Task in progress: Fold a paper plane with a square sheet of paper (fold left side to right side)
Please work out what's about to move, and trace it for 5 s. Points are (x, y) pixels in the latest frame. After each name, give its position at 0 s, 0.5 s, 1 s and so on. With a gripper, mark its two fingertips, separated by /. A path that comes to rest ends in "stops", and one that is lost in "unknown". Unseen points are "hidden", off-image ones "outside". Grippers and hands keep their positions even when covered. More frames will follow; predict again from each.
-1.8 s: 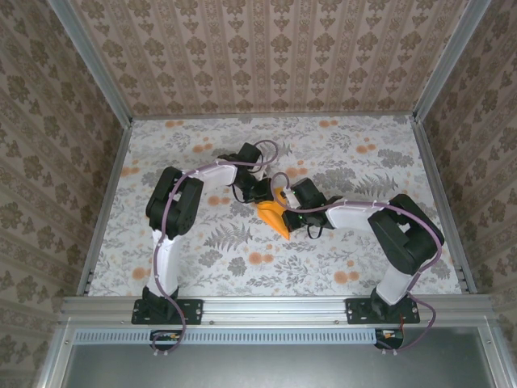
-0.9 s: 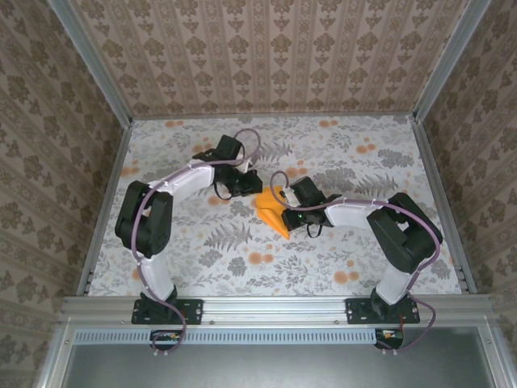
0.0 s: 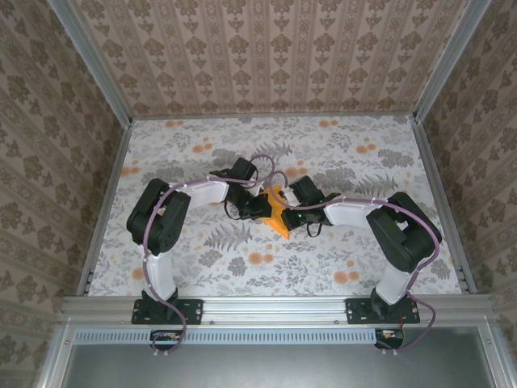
robot's left gripper: (270, 218)/(271, 218) (267, 221)/(268, 221) (267, 222)/(267, 222) (267, 222)/(267, 222) (267, 222)/(267, 222) (267, 222)/(267, 222) (267, 222)/(267, 222) (267, 222)/(267, 222) (267, 222)/(267, 222) (270, 220)/(271, 220) (278, 228)/(278, 228)
robot's right gripper: (284, 220)/(285, 220) (284, 219)/(284, 219) (286, 211)/(288, 211) (273, 228)/(273, 228) (277, 231)/(277, 231) (280, 233)/(280, 233) (287, 238)/(287, 238) (292, 239)/(292, 239) (284, 233)/(284, 233) stops

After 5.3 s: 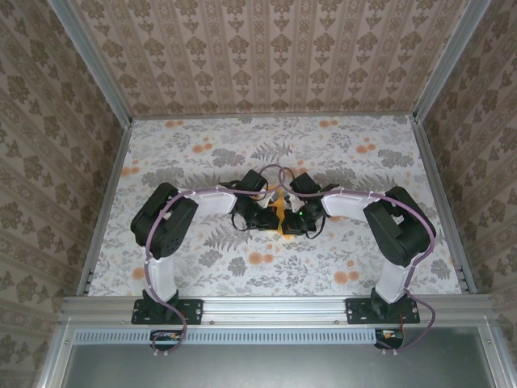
robot's left gripper: (277, 229)/(277, 229) (275, 227)/(275, 227) (269, 223)/(269, 223) (257, 215)/(257, 215) (238, 203)/(242, 202) (243, 216)/(253, 212) (254, 217)/(261, 214) (258, 211)/(262, 209) (263, 205)/(266, 203) stops
robot's right gripper: (285, 234)/(285, 234) (285, 234)/(285, 234) (285, 233)/(285, 233) (285, 233)/(285, 233) (282, 228)/(288, 228) (277, 214)/(291, 211) (277, 214)/(291, 211) (279, 221)/(293, 215) (273, 228)/(286, 220) (275, 227)/(285, 221) (279, 226)/(282, 224)

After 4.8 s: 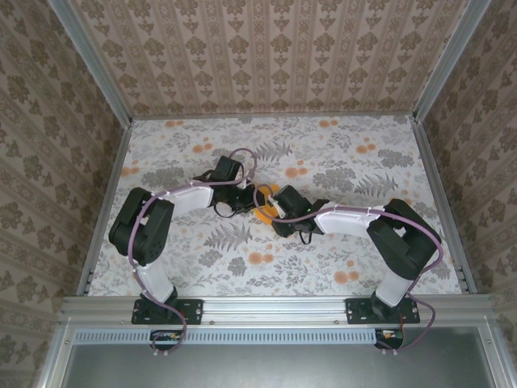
robot's left gripper: (262, 206)/(265, 205) (250, 203)/(258, 198) (255, 212)/(262, 209) stops
robot's right gripper: (277, 225)/(283, 222) (278, 227)/(279, 226) (275, 227)/(275, 227) (275, 229)/(276, 229) (274, 230)/(277, 229) (272, 218)/(279, 217) (269, 216)/(272, 216) (274, 216)/(274, 216) (279, 215)/(279, 215) stops

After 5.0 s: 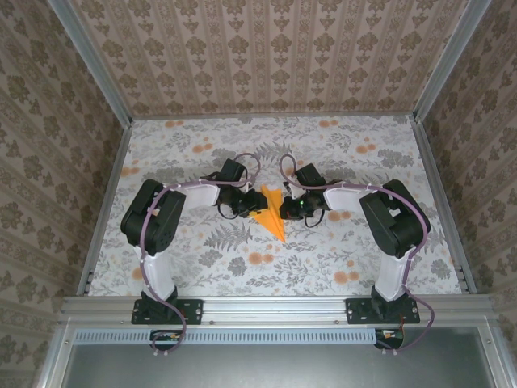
robot's left gripper: (259, 212)/(266, 209) (259, 208)/(267, 204) (272, 201)/(277, 199) (272, 205)/(277, 203) (267, 210)/(272, 208) stops
robot's right gripper: (281, 216)/(281, 216) (282, 217)/(282, 217) (281, 217)/(281, 217) (281, 217)/(281, 217) (281, 217)/(281, 217) (282, 208)/(287, 208) (274, 228)/(276, 228) (276, 232)/(278, 232) (277, 232)/(279, 232) (277, 234)/(280, 234) (280, 237)/(282, 237)

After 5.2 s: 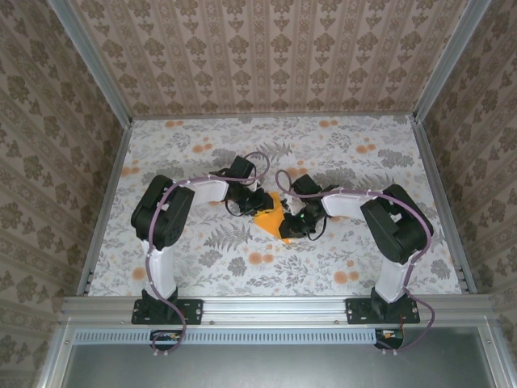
robot's left gripper: (267, 212)/(271, 210) (267, 212)/(271, 210) (266, 212)/(271, 210) (266, 212)/(271, 210) (265, 210)/(271, 208) (274, 215)/(276, 215) (271, 216)/(272, 216) (268, 212)/(269, 211) (258, 200)/(260, 199) (243, 186)/(245, 185) (268, 206)/(270, 206)
robot's right gripper: (281, 239)/(284, 239) (285, 244)/(287, 244) (291, 246)/(291, 246) (277, 228)/(278, 228) stops

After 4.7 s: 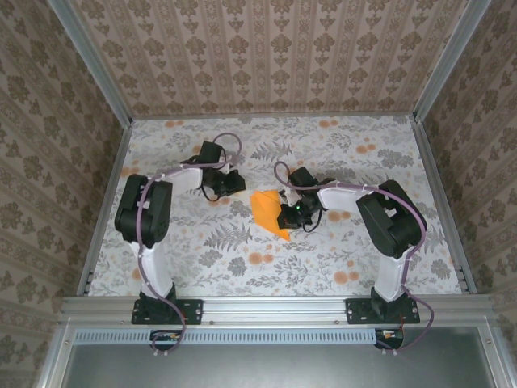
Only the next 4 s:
orange paper sheet: (269, 213) (269, 213) (269, 213) (269, 213) (270, 213) (271, 214) (272, 215) (262, 174) (259, 154)
robot's left gripper: (243, 190)/(245, 189) (274, 215)/(275, 215) (274, 218)/(275, 218) (265, 206)/(266, 206) (252, 188)/(258, 186) (249, 202)/(258, 199) (267, 202)/(272, 200) (263, 170)/(263, 170) (255, 136)/(255, 136)
robot's right gripper: (281, 229)/(281, 229) (281, 229)/(281, 229) (281, 229)/(281, 229) (281, 229)/(281, 229) (278, 226)/(283, 227) (285, 205)/(301, 205) (289, 203)/(306, 204) (291, 190)/(306, 196) (271, 190)/(277, 195)

